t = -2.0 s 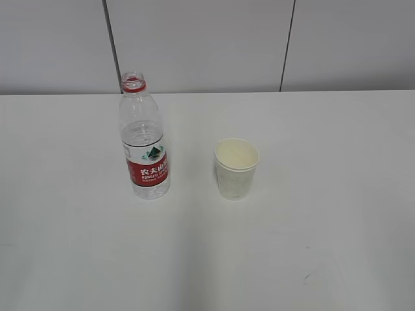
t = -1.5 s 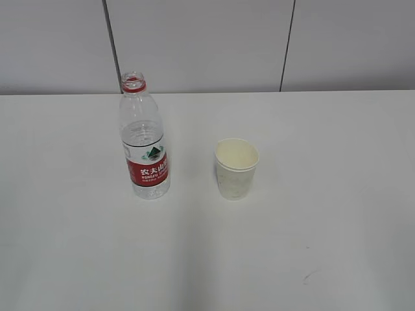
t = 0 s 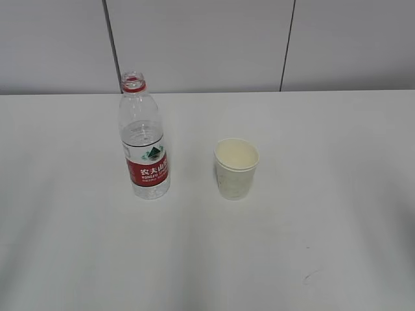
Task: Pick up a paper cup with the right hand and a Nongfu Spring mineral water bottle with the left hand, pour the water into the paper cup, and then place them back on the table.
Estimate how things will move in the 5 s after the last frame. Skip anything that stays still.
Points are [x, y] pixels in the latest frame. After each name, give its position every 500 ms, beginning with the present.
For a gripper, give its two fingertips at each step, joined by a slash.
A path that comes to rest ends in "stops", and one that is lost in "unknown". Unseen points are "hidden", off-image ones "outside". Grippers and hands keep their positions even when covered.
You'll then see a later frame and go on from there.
robot's left gripper: outside outside outside [11, 114]/[51, 120] [43, 132]/[79, 142] [76, 144]/[108, 157] [100, 152]/[129, 166] [110, 178]/[136, 191] [121, 164]/[146, 176] [135, 155]/[159, 167] [139, 154]/[162, 166]
robot's right gripper: outside outside [371, 107]/[408, 92] [319, 145]/[343, 126] [294, 179]/[310, 157] [291, 172]/[304, 149] [288, 187]/[300, 165] [285, 188]/[297, 167] [284, 191]/[296, 170] [280, 190]/[291, 169] [270, 190]/[280, 171]

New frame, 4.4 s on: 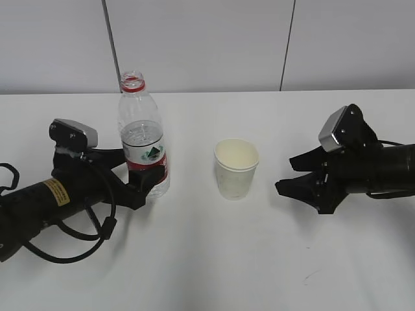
clear water bottle with red label: [144, 139] [142, 138] [141, 137] [140, 136] [140, 135] [138, 133] [137, 129] [135, 124] [131, 116] [127, 115] [122, 117]
white paper cup: [236, 168] [236, 168] [234, 168] [228, 168] [223, 168] [221, 168] [220, 169] [219, 169] [219, 159] [211, 161] [205, 166]
robot's left gripper: [134, 157]/[158, 169] [139, 154]/[162, 166] [141, 153]/[161, 163] [142, 153]/[161, 162] [142, 153]/[161, 162] [142, 153]/[161, 162] [142, 153]/[160, 162] [138, 138]/[153, 147] [127, 125]/[142, 137] [118, 118]/[132, 134] [113, 114]/[125, 133]
robot's right gripper: [281, 189]/[292, 168] [271, 190]/[282, 171] [263, 193]/[272, 175] [246, 196]/[255, 171] [224, 194]/[233, 166] [218, 192]/[225, 165] [218, 186]/[223, 166] [216, 185]/[222, 166] [215, 168]/[222, 151] [214, 174]/[219, 155] [202, 182]/[207, 163]

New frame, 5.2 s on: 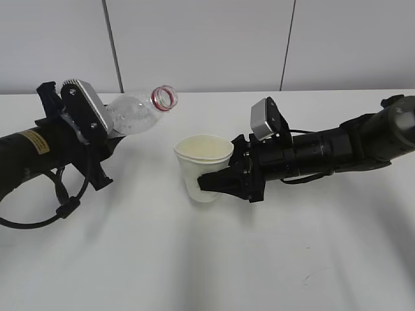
clear water bottle with red label: [119, 118] [118, 117] [120, 117] [121, 119] [123, 120] [125, 120] [125, 119] [125, 118] [125, 114] [126, 112] [126, 110]
white paper cup: [204, 167] [203, 168] [198, 173] [197, 176] [194, 179] [193, 179] [194, 182] [194, 184] [195, 190] stops
robot's left gripper: [110, 112]/[121, 131] [109, 106]/[119, 126] [110, 103]/[118, 123] [110, 102]/[117, 123] [111, 102]/[116, 123] [111, 101]/[115, 122] [111, 98]/[115, 118] [111, 96]/[115, 117] [110, 88]/[115, 109] [110, 85]/[114, 105] [110, 81]/[114, 102]
robot's right gripper: [202, 182]/[207, 163] [202, 185]/[206, 166] [198, 189]/[202, 169] [198, 192]/[202, 171] [195, 198]/[197, 176] [195, 197]/[196, 174] [195, 199]/[197, 176] [196, 202]/[197, 179] [198, 208]/[198, 184] stops

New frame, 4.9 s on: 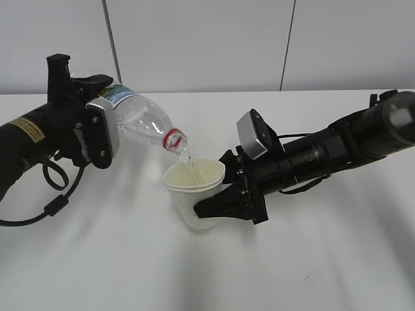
clear water bottle with red label: [126, 110] [126, 109] [126, 106] [126, 100] [126, 94] [131, 102] [145, 126] [149, 141] [151, 143] [150, 143] [145, 142]
white paper cup: [195, 192] [195, 193] [195, 187] [194, 175] [194, 164] [208, 151] [231, 144] [233, 159] [236, 161] [236, 166] [236, 166]
robot's left gripper: [110, 83]/[114, 103] [110, 81]/[114, 101] [110, 79]/[114, 100] [113, 82]/[120, 103] [120, 101]/[136, 115] [130, 121]/[147, 128] [149, 146]/[164, 153] [152, 161]/[166, 168] [152, 160]/[170, 170] [143, 155]/[168, 169] [105, 158]/[131, 171]
robot's right gripper: [199, 209]/[198, 186] [199, 210]/[198, 186] [199, 210]/[198, 187] [196, 202]/[197, 178] [193, 190]/[195, 166] [206, 165]/[211, 144] [230, 158]/[237, 139] [232, 173]/[239, 153] [230, 178]/[239, 154] [243, 191]/[249, 165] [271, 174]/[280, 153]

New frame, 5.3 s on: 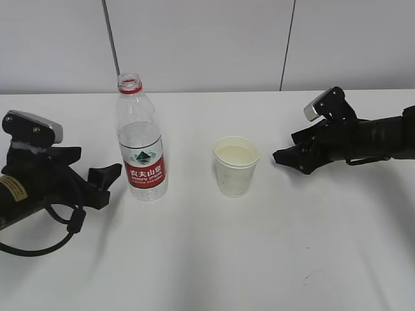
robot's left gripper: [87, 155]/[114, 167] [56, 156]/[86, 164] [35, 157]/[66, 164] outside/[24, 179] outside outside outside stops
robot's right gripper: [280, 159]/[295, 142] [292, 131]/[312, 121] [314, 123]/[336, 122] [317, 115]/[340, 114] [319, 127]/[340, 126] [318, 131]/[338, 130] stops

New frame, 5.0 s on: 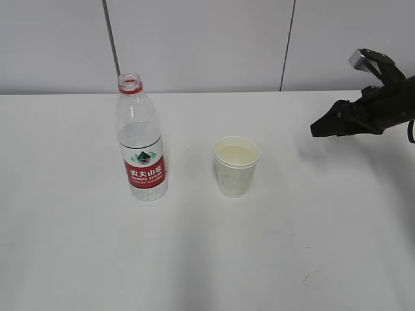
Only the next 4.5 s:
robot's right gripper: [317, 132]/[337, 131] [311, 103]/[331, 102] [339, 90]/[369, 86] [327, 99]/[356, 96] [361, 114]/[394, 106] outside outside outside outside outside

